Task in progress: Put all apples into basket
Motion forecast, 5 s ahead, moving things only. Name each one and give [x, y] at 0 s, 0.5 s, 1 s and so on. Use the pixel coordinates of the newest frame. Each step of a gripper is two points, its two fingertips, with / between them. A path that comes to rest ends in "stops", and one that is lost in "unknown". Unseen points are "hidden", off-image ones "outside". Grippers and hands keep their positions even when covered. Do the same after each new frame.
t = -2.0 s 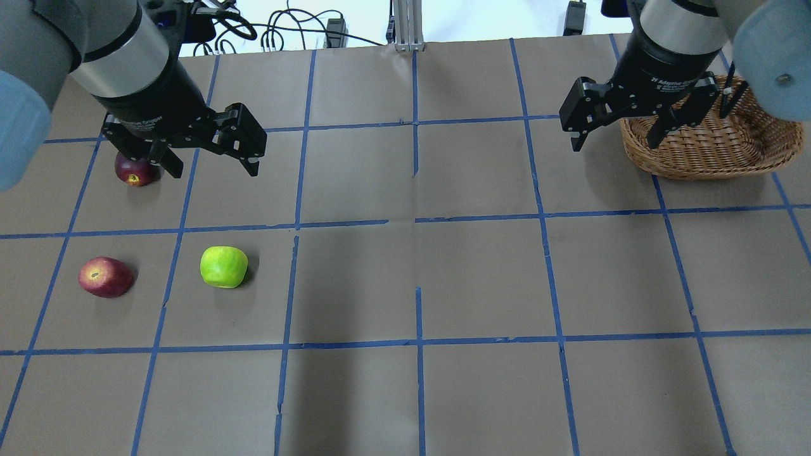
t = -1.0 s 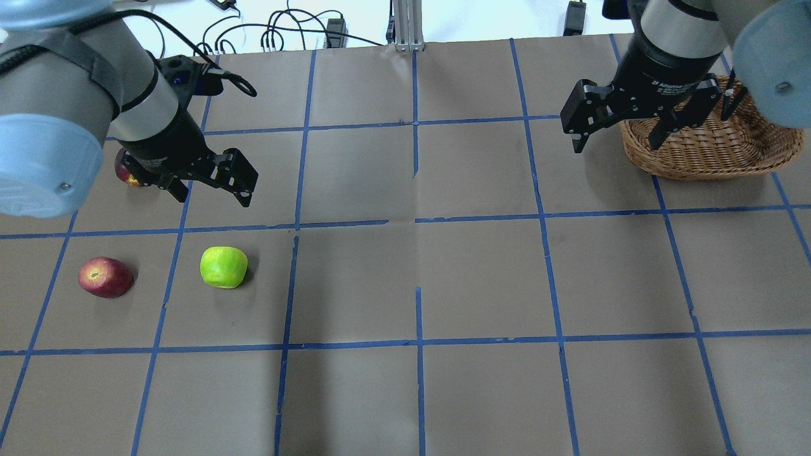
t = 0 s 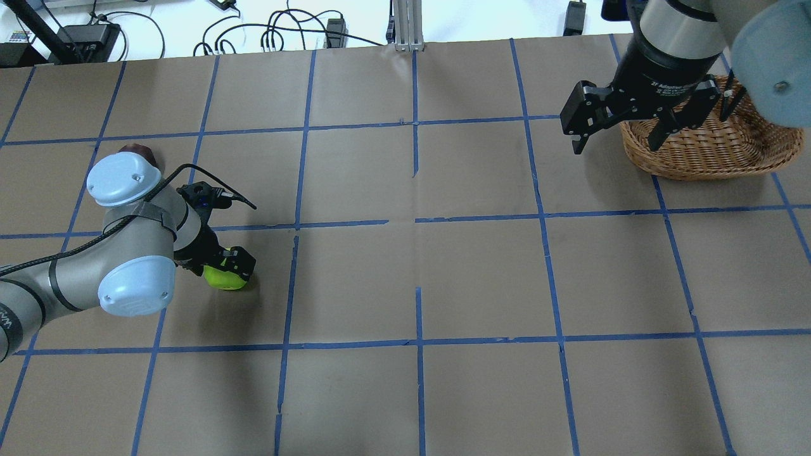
green apple: [226, 270] [248, 250] [282, 225] [384, 227] [418, 227] [417, 223] [417, 222] [417, 222] [417, 222] [417, 222] [435, 204]
robot's left gripper: [205, 272]/[248, 276] [212, 268]/[249, 269] [265, 235]/[304, 226] [369, 242]/[404, 223] [399, 237]/[434, 210] [365, 212]/[408, 190] [234, 207]/[284, 203] [125, 214]/[172, 219] [71, 237]/[113, 245] [85, 268]/[123, 277] [91, 281]/[127, 288]
robot's right gripper: [578, 149]/[647, 146] [578, 149]/[648, 147] [579, 151]/[648, 149] [579, 149]/[647, 147] [567, 151]/[630, 149] [539, 154]/[597, 152] [475, 168]/[527, 172] [429, 180]/[474, 198] [409, 195]/[450, 215] [402, 208]/[442, 227] [408, 206]/[439, 221]

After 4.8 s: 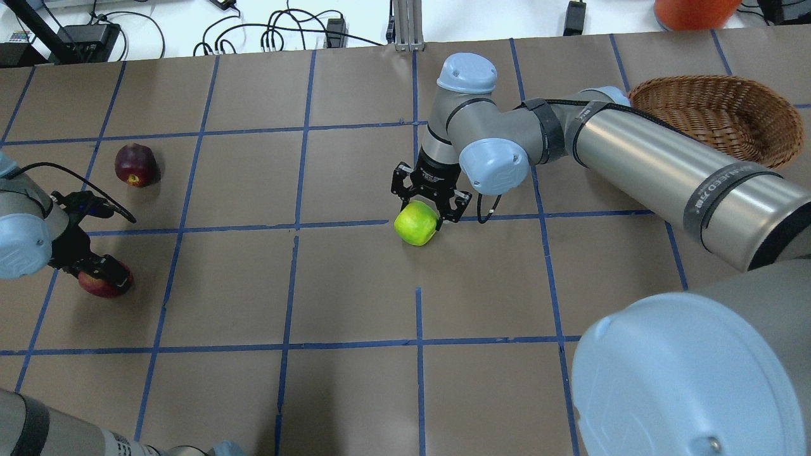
green apple: [417, 222] [456, 182] [561, 142] [691, 118] [748, 122] [755, 123] [754, 123] [754, 123] hidden [754, 123] [754, 123]
red apple: [106, 276] [113, 256] [181, 220] [302, 192] [387, 206] [409, 213] stops
robot's left gripper: [89, 279]/[126, 288] [96, 274]/[127, 279] [159, 219]/[193, 220] [288, 202]/[323, 191] [382, 221]/[411, 201] [403, 230]/[435, 202] [362, 185]/[396, 152] [232, 149]/[276, 131] [139, 138]/[182, 133] [107, 132]/[146, 132] [109, 153]/[144, 155]
robot's right gripper: [404, 210]/[440, 228] [426, 183]/[458, 199] [543, 123]/[581, 134] [680, 109]/[722, 109] [734, 120]/[775, 114] [736, 118]/[786, 109] [689, 101]/[740, 86] [538, 115]/[589, 114] [432, 160]/[481, 168] [392, 196]/[437, 208] [386, 211]/[429, 224]

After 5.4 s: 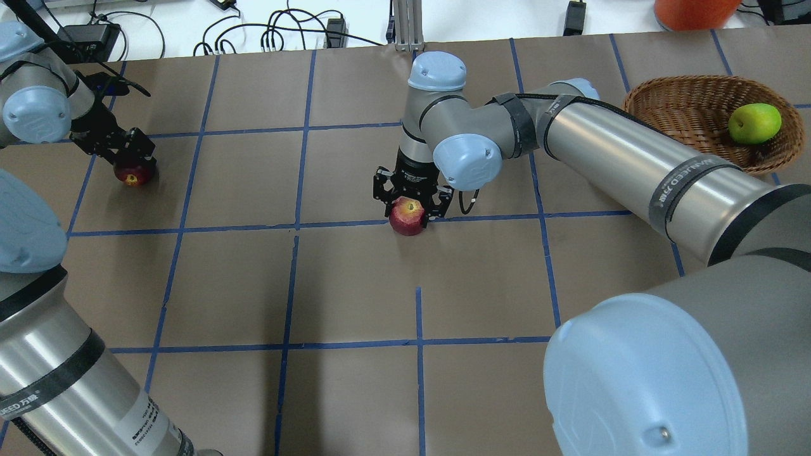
red apple: [408, 215] [441, 168] [554, 101] [641, 88] [698, 90] [715, 112] [717, 127] [716, 127] [716, 127] hidden [716, 127]
dark red apple: [137, 165] [139, 164] [192, 166] [301, 170] [400, 201] [413, 219] stops
robot's left gripper: [119, 164]/[152, 165] [126, 168]/[156, 168] [179, 172]/[210, 167] [286, 178]/[320, 165] [386, 210]/[418, 193] [387, 221]/[427, 200] [341, 205]/[393, 189] [257, 193]/[321, 191] [213, 171]/[278, 168] [206, 168]/[272, 164] [203, 164]/[269, 160]
robot's right gripper: [388, 214]/[426, 225] [414, 176]/[448, 187] [531, 104]/[568, 111] [623, 91]/[662, 90] [684, 97]/[721, 91] [701, 117]/[736, 113] [719, 127]/[767, 124] [699, 112]/[750, 111] [567, 114]/[619, 109] [422, 153]/[472, 141] [378, 188]/[423, 176]

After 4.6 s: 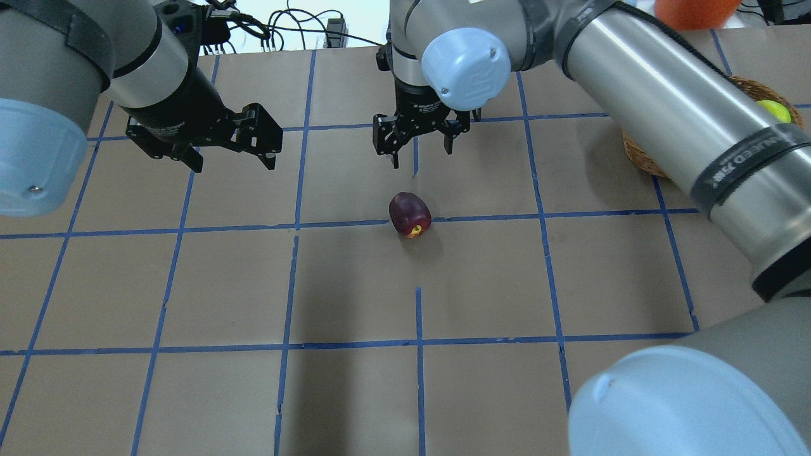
dark red apple: [411, 214] [411, 214] [411, 214] [411, 216] [424, 203] [518, 156] [630, 109] [672, 108] [676, 111] [677, 111] hidden
robot's right gripper: [400, 165]/[448, 152] [378, 194]/[423, 182] [383, 209]/[427, 197] [388, 225]/[430, 214] [401, 221]/[435, 214] [488, 148]/[525, 148] [618, 111]/[656, 110] [651, 112]/[693, 108] [670, 108]/[721, 103] [652, 115]/[709, 112] [614, 164]/[679, 166]

